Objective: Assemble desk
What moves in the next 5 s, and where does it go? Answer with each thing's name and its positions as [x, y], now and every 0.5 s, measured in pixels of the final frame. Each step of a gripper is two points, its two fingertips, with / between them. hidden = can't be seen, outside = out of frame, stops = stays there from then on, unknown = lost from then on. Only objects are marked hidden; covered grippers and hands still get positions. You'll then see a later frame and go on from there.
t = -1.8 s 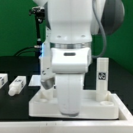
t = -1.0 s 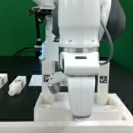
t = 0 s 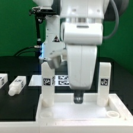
gripper: [78, 100]/[77, 93] [74, 101]/[74, 92] [35, 84]/[47, 76] [19, 80]/[42, 74] outside/[27, 70] outside/[23, 64] [0, 65]/[23, 64] [3, 76]/[24, 77] [5, 78]/[24, 78] [9, 82]/[26, 83] [11, 87]/[29, 88]

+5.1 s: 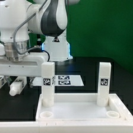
white desk leg: [19, 85] [21, 83] [26, 80] [40, 81] [33, 82] [29, 83] [28, 83] [29, 84] [30, 85] stops
gripper: [12, 87]/[28, 87] [18, 83]/[26, 82] [20, 82]/[27, 81] [41, 83]/[46, 81] [33, 83]/[34, 80] [32, 83]/[30, 80] [33, 83]/[27, 80] [34, 84]/[28, 81] [32, 79]/[27, 70] [28, 79]/[29, 70] [14, 76]/[27, 68]

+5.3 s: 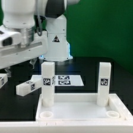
white desk leg: [30, 86] [30, 86] [30, 86] [30, 86] [30, 86] [30, 86] [30, 86] [30, 86] [31, 86] [21, 78] [13, 78]
gripper: [11, 76]/[28, 69] [6, 76]/[26, 74] [9, 76]/[26, 77] [14, 77]/[28, 79] [17, 77]/[30, 78] [15, 81]/[28, 83] [17, 82]/[30, 85] [19, 87]/[33, 89] [22, 88]/[30, 89] [12, 78]/[19, 77] [3, 75]/[11, 74]

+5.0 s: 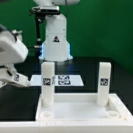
white desk leg: [13, 78] [18, 73] [51, 62] [71, 65] [104, 69] [117, 74] [118, 77] [118, 82] [118, 87] [118, 91] [115, 93]
gripper: [3, 75]/[11, 74] [7, 67]/[17, 65] [40, 49]/[53, 48] [62, 54]/[75, 53] [106, 55]/[119, 54] [109, 59]/[121, 59] [111, 62]/[123, 62] [111, 71]/[122, 71] [111, 75]/[122, 75] [112, 79]/[123, 78] [108, 80]/[127, 79]

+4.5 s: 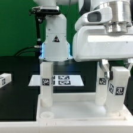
white desk leg: [118, 91] [115, 93] [113, 94] [113, 94] [114, 94] [114, 95] [115, 96] [115, 96] [115, 96] [115, 96] [114, 96]
gripper: [112, 79]/[123, 78] [108, 80]/[127, 79] [102, 79]/[129, 77] [106, 80]/[130, 78] [110, 80]/[123, 80] [109, 80]/[119, 82] [115, 80]/[117, 83] [110, 79]/[127, 84] [102, 81]/[130, 83] [106, 82]/[126, 82] [109, 81]/[119, 83]

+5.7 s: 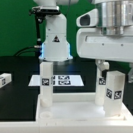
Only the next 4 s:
gripper: [108, 77]/[128, 80] [104, 79]/outside [102, 83]/[125, 80] [108, 82]/[120, 82] [109, 82]/[121, 83] [112, 80]/[120, 83] [117, 80]/[120, 85] [111, 80]/[131, 85] [103, 81]/[132, 83]

